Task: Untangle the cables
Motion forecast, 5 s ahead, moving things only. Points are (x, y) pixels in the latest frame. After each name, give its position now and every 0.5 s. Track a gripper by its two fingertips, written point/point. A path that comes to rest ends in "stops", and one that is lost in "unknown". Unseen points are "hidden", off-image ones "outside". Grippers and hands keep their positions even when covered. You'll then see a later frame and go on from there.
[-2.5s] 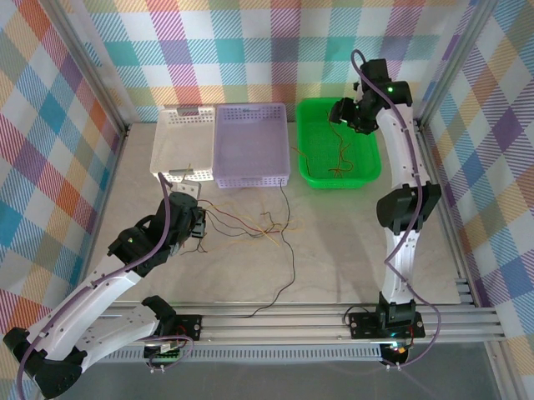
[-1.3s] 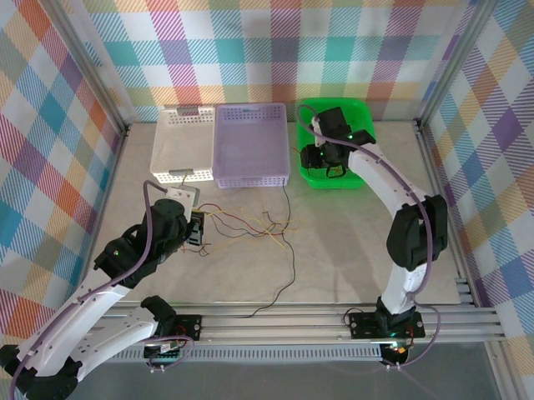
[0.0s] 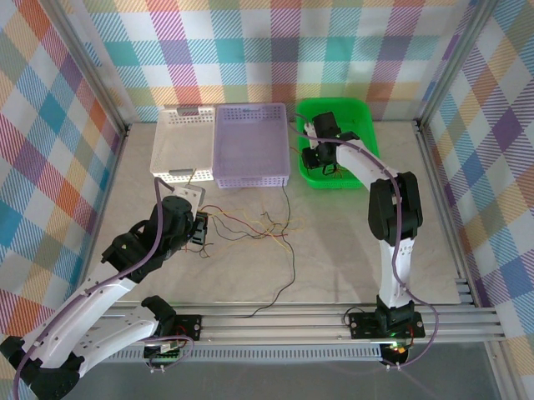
red cable: (229, 222) (229, 221) (229, 221) (230, 222) (232, 222) (235, 223) (244, 222) (249, 223) (264, 227) (271, 233) (272, 233)
yellow cable: (231, 214) (231, 213) (232, 213) (233, 214) (234, 215) (240, 217) (254, 216) (259, 217) (256, 215) (269, 188) (267, 190)
black cable: (228, 233) (228, 233) (228, 233) (229, 233) (230, 234) (232, 235) (238, 235) (240, 236) (241, 229) (249, 202) (248, 203)
black cable: (237, 230) (237, 230) (237, 230) (238, 230) (238, 230) (239, 231) (239, 234) (240, 235) stops
robot's left gripper: (201, 213)/(202, 213) (202, 211)/(203, 212) (202, 211)/(203, 212) (203, 212)/(204, 212) (204, 212)/(205, 212) (212, 214)/(213, 215) (229, 209)/(230, 210) (234, 211)/(235, 211) (226, 209)/(237, 213) (223, 212)/(235, 216) (230, 205)/(254, 211)
robot's right gripper: (307, 161)/(314, 159) (306, 158)/(311, 157) (318, 153)/(318, 153) (329, 159)/(329, 159) (331, 139)/(341, 142) (269, 186)/(282, 181) (253, 221)/(263, 208) (255, 218)/(258, 214) (265, 207)/(265, 207) (274, 179)/(274, 179) (269, 178)/(269, 178)

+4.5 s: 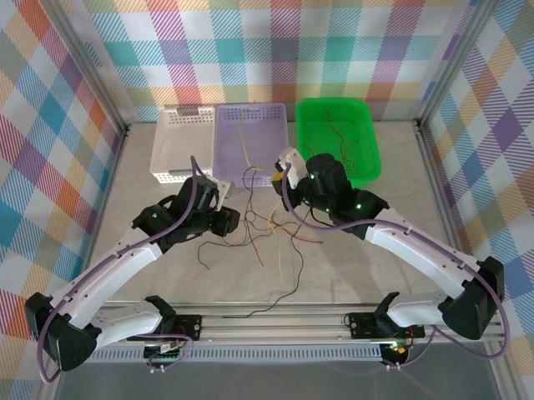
red cable: (271, 233) (272, 233) (274, 233) (276, 234) (279, 237) (269, 235) (259, 233) (254, 233) stops
yellow cable: (269, 188) (267, 190) (266, 192) (267, 193) (272, 192) (284, 205) (295, 219) (305, 212) (314, 185) (279, 156) (254, 113)
black cable: (249, 202) (248, 203) (247, 204) (245, 203) (243, 202) (230, 203) (217, 204) (207, 206) (198, 212) stops
black cable: (243, 239) (242, 238) (242, 237) (241, 236) (239, 237) (235, 236) (230, 236) stops
robot's left gripper: (223, 212)/(235, 216) (230, 205)/(254, 211) (242, 205)/(253, 207) (249, 203)/(255, 204) (247, 203)/(247, 203) (206, 202)/(206, 202) (180, 202)/(180, 202) (180, 206)/(180, 206) (177, 211)/(177, 211) (180, 209)/(180, 209) (183, 210)/(183, 210)
robot's right gripper: (274, 179)/(274, 179) (269, 178)/(269, 178) (267, 185)/(267, 185) (267, 189)/(267, 189) (275, 186)/(275, 186) (297, 200)/(297, 200) (311, 222)/(311, 222) (313, 184)/(313, 184) (320, 169)/(320, 169) (285, 124)/(285, 124) (260, 92)/(260, 92)

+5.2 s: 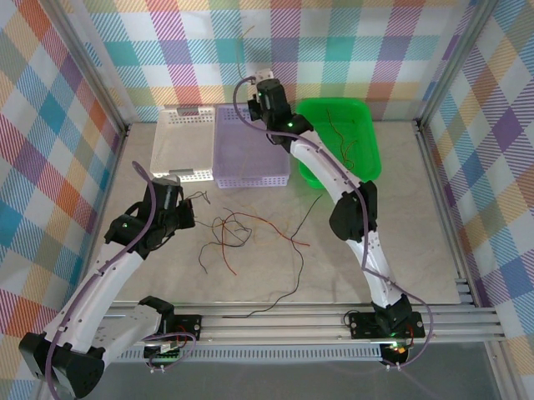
red cable: (254, 233) (254, 233) (254, 233) (254, 233) (254, 233) (254, 233) (254, 233) (254, 233) (253, 236) (253, 236) (278, 237)
yellow cable: (246, 98) (252, 130) (254, 142) (252, 150) stops
yellow cable: (259, 227) (259, 227) (259, 227) (259, 227) (259, 227) (259, 227) (259, 227) (258, 228) (255, 230) (255, 230) (244, 234)
robot's right gripper: (260, 94)/(260, 94) (262, 124)/(262, 124) (265, 138)/(265, 138) (265, 151)/(265, 151) (264, 159)/(267, 158) (261, 159)/(272, 154) (251, 129)/(269, 123) (250, 204)/(266, 196) (238, 243)/(251, 233) (221, 255)/(233, 247) (239, 247)/(239, 247)

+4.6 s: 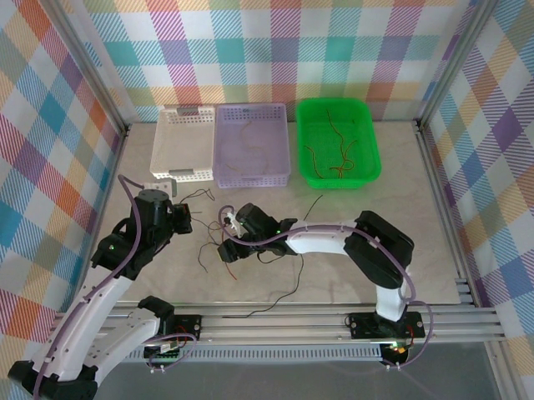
red cable: (253, 236) (287, 238) (313, 233) (317, 229) (315, 227) (315, 226) (316, 227) (321, 230) stops
yellow cable: (255, 230) (240, 235) (232, 234) (232, 235) (236, 238) (237, 237) (241, 237) (253, 234) (263, 232) (268, 233) (270, 233)
black cable: (201, 212) (194, 211) (191, 207) (198, 198) (203, 182) (201, 170) (184, 167) (161, 172) (161, 155) (172, 126) (186, 118)
black cable: (227, 238) (232, 235) (251, 230) (262, 227) (262, 228) (263, 229) (265, 232) (271, 236) stops
black cable: (288, 267) (294, 267) (303, 270) (306, 272) stops
robot's left gripper: (185, 208)/(185, 208) (176, 207)/(176, 207) (160, 191)/(160, 191) (189, 187)/(189, 187) (188, 164)/(188, 164) (188, 158)/(188, 158) (178, 161)/(178, 161) (150, 161)/(150, 161) (148, 145)/(148, 145) (161, 105)/(161, 105) (174, 95)/(174, 95)
robot's right gripper: (221, 253)/(232, 247) (257, 246)/(257, 246) (305, 233)/(305, 233) (291, 215)/(306, 211) (255, 239)/(268, 226) (237, 231)/(252, 216) (251, 217)/(251, 217) (288, 224)/(288, 224) (287, 211)/(287, 211) (289, 210)/(289, 210) (291, 217)/(291, 217)

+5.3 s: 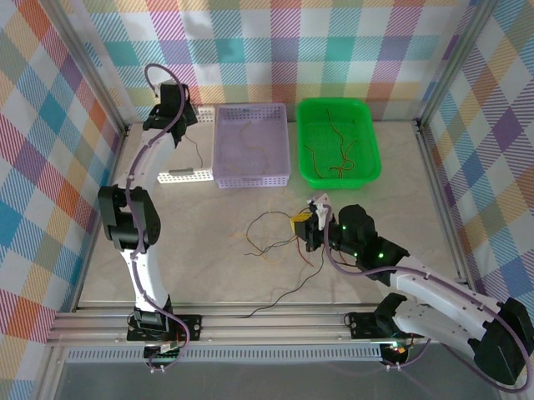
yellow cable: (270, 233) (273, 231) (276, 229) (285, 200) (282, 156) (272, 130) (260, 110) (262, 112) (265, 118) (271, 119) (297, 111)
black cable: (189, 134) (188, 144) (187, 155) stops
black cable: (274, 233) (274, 233) (275, 233) (283, 239) (288, 240) (286, 229) (287, 226) (288, 226) (290, 228) (291, 230) (288, 233)
robot's left gripper: (177, 113)/(177, 113) (180, 141)/(183, 140) (172, 145)/(190, 135) (179, 161)/(199, 147) (189, 194)/(208, 186) (198, 201)/(217, 195) (241, 224)/(257, 226) (253, 228)/(275, 238) (266, 217)/(288, 227) (280, 210)/(288, 214) (280, 220)/(280, 220)
robot's right gripper: (292, 220)/(292, 220) (291, 219)/(291, 219) (293, 216)/(293, 216) (287, 176)/(287, 176) (281, 143)/(281, 143) (268, 104)/(268, 104) (255, 87)/(255, 87) (255, 89)/(255, 89) (263, 99)/(263, 99) (265, 107)/(265, 107) (291, 87)/(291, 87)

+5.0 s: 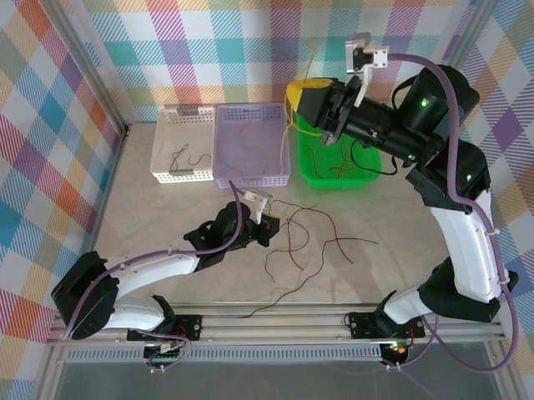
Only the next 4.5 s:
red cable: (315, 229) (309, 240) (307, 242) (307, 242) (302, 240) (297, 238) stops
yellow cable: (297, 111) (305, 102) (311, 98) (342, 77) (312, 84) (280, 86) (270, 104) (269, 105) (267, 106) (263, 111)
black cable: (288, 233) (276, 244) (252, 242) (246, 238) (242, 231) stops
robot's left gripper: (280, 220)/(280, 220) (259, 231)/(259, 231) (220, 212)/(220, 212) (204, 207)/(204, 207) (206, 187)/(206, 187) (200, 193)/(200, 193) stops
robot's right gripper: (291, 87)/(291, 87) (319, 54)/(319, 54) (345, 41)/(345, 41) (370, 25)/(370, 25) (319, 26)/(319, 26) (266, 50)/(266, 50) (270, 55)/(270, 55) (256, 85)/(256, 85) (257, 70)/(257, 70) (266, 38)/(266, 38)

